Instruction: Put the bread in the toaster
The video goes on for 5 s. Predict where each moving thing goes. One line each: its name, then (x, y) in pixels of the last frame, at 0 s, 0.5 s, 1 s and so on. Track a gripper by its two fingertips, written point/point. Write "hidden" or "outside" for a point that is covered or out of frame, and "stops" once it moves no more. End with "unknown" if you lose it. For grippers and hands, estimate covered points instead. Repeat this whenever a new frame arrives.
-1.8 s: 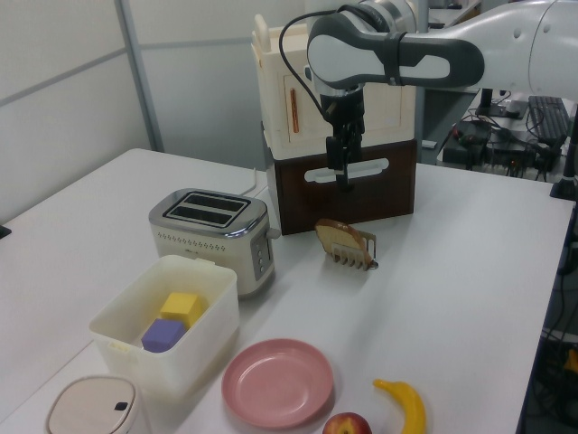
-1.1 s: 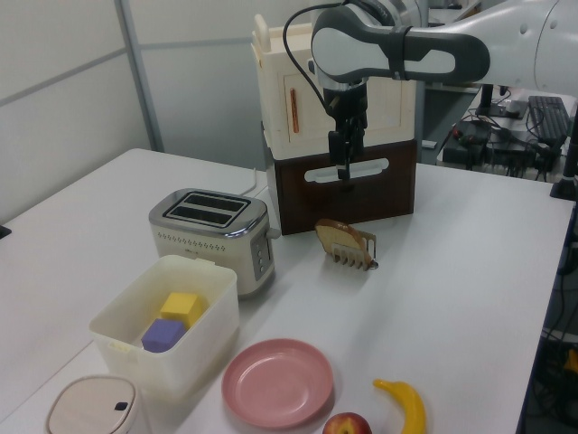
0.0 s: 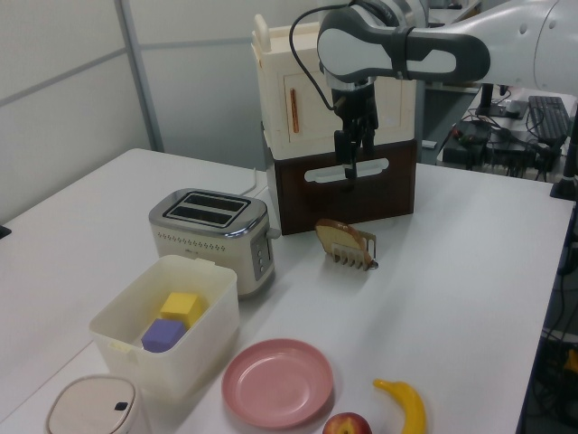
slice of bread: (343, 242) (343, 242) (343, 242) (343, 242) (343, 242) (343, 242) (343, 242) (343, 242) (346, 241) (348, 239) (347, 230)
gripper: (369, 155)/(352, 177) (371, 174)/(355, 196) (371, 183)/(355, 204) (363, 186)/(347, 208) (356, 194)/(338, 216) (355, 199)/(337, 221) (347, 212)/(330, 232) (342, 222)/(335, 230) (341, 224)/(337, 228) (340, 222)/(338, 224) (338, 213)/(336, 215)

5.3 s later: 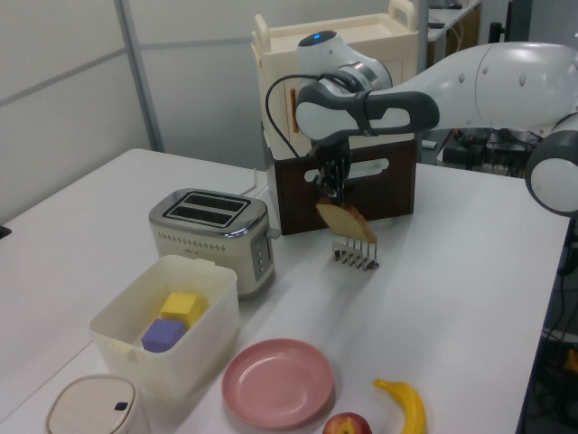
slice of bread: (346, 222) (344, 246) (346, 249) (346, 249) (346, 249) (344, 245) (340, 228) (328, 199) (288, 174) (244, 149) (218, 158)
gripper: (338, 200)/(336, 202) (322, 178)/(320, 180) (326, 180)/(316, 190) (342, 197)/(324, 220) (345, 223)/(331, 246) (342, 234)/(340, 237) (341, 214)/(339, 218) (330, 183)/(328, 186) (294, 159)/(291, 160) (254, 138)/(250, 139) (227, 147)/(224, 148)

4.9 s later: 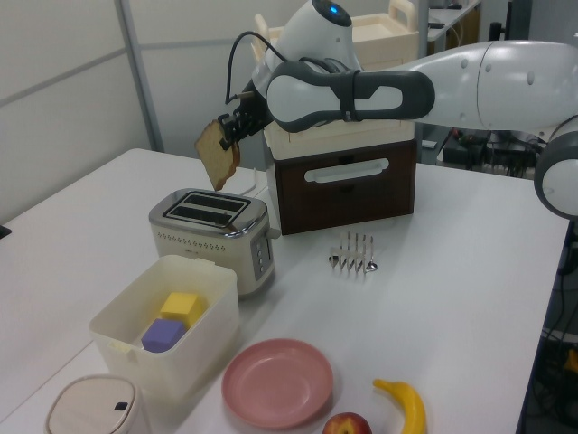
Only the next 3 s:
slice of bread: (218, 155) (220, 178) (225, 187) (226, 186) (213, 203) stops
gripper: (228, 145)/(224, 145) (228, 169)/(225, 170) (239, 184)/(236, 186) (246, 184)/(237, 188) (249, 180)/(237, 186) (264, 162)/(242, 173) (320, 152)/(298, 166)

